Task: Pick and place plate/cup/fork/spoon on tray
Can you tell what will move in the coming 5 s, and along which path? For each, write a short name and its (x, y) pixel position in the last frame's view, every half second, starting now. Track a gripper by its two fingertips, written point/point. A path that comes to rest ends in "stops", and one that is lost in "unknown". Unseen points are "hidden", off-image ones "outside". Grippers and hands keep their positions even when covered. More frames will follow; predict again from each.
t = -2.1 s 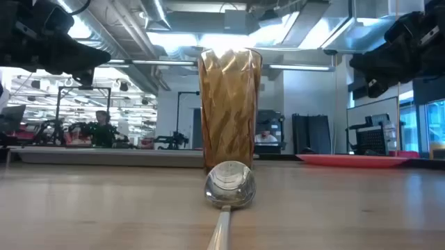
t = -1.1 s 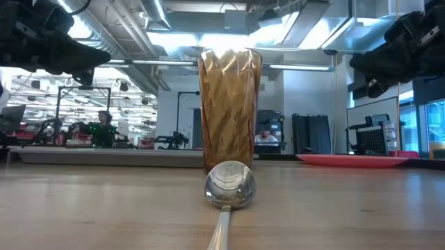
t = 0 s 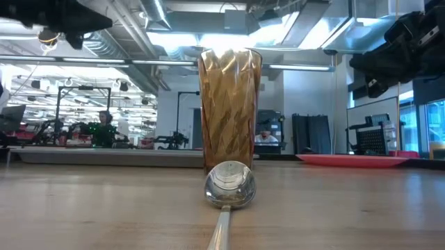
robot's left gripper: (113, 23)/(113, 23) (90, 40)/(90, 40) (16, 39)/(16, 39) outside outside outside outside outside outside outside outside

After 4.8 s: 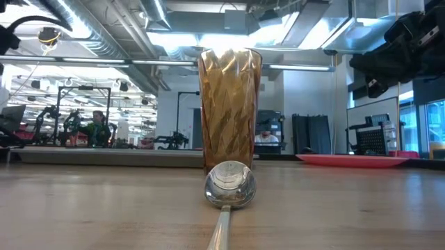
robot's left gripper: outside outside outside outside outside outside outside outside outside outside (43, 50)/(43, 50)

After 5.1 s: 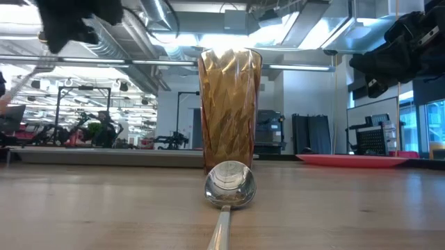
metal fork with orange handle: (25, 81) (102, 109) (93, 120) (84, 130) (81, 138) (83, 144) (84, 150) (85, 151) (86, 150) stops
robot's left gripper: (56, 53)/(56, 53) (116, 75)/(116, 75) (112, 96)/(112, 96) (102, 113)/(102, 113) (111, 130)/(111, 130) (112, 141)/(112, 141) (108, 151)/(107, 151) (109, 153)/(109, 153) (105, 151)/(104, 151) (105, 145)/(104, 145) (104, 144)/(103, 143)

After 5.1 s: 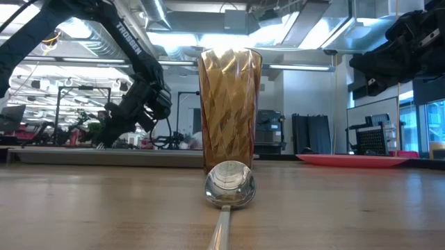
robot's left gripper: (105, 144)/(104, 144) (104, 144)/(103, 143) (106, 145)/(106, 144) (106, 143)/(106, 142) (128, 127)/(128, 126) (109, 121)/(109, 120) (86, 151)/(86, 151) (59, 157)/(59, 157) (114, 113)/(114, 113) (131, 51)/(131, 51) (123, 34)/(123, 34)
robot's right gripper: (351, 61)/(350, 62) (351, 61)/(350, 62) (351, 61)/(350, 61) (351, 61)/(350, 61) (351, 60)/(350, 61) (351, 57)/(350, 58) (351, 57)/(350, 58) (351, 57)/(350, 58) (351, 37)/(350, 38) (354, 23)/(354, 24) (334, 20)/(333, 22)

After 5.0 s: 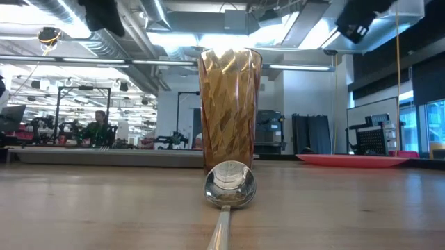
amber textured cup: (229, 111) (229, 111) (229, 111) (229, 111) (229, 111) (229, 111) (229, 111) (229, 111) (229, 111) (234, 91) (235, 78)
robot's left gripper: (123, 34)/(123, 34) (114, 30)/(114, 30) (110, 31)/(110, 31) (110, 31)/(110, 31) stops
robot's right gripper: (334, 20)/(333, 22) (264, 11)/(264, 13) (256, 17)/(256, 18) outside/(260, 4) outside (243, 31)/(245, 36) (235, 53)/(237, 58) (234, 56)/(236, 61) (233, 74)/(234, 78) (237, 88)/(238, 88) (240, 59)/(240, 59)

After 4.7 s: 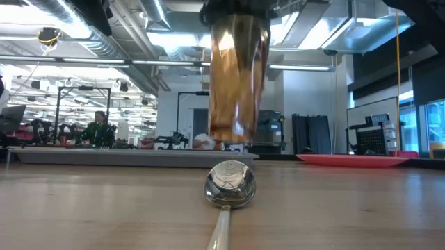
amber textured cup: (237, 78) (234, 78) (235, 100) (236, 121) (235, 126) (232, 127) stops
robot's left gripper: (110, 34)/(110, 34) (110, 34)/(110, 34) (116, 37)/(116, 37) (126, 47)/(126, 47) (127, 48)/(127, 48) (125, 49)/(125, 49) (125, 49)/(125, 49) (125, 49)/(125, 49) (119, 49)/(119, 49) (115, 44)/(115, 44) (113, 32)/(113, 32)
robot's right gripper: (241, 67)/(241, 68) (242, 71)/(242, 71) (244, 97)/(245, 98) (241, 115)/(241, 115) (240, 115)/(241, 116) (236, 105)/(238, 106) (236, 102)/(237, 102) (238, 72)/(239, 73) outside/(254, 1) outside outside

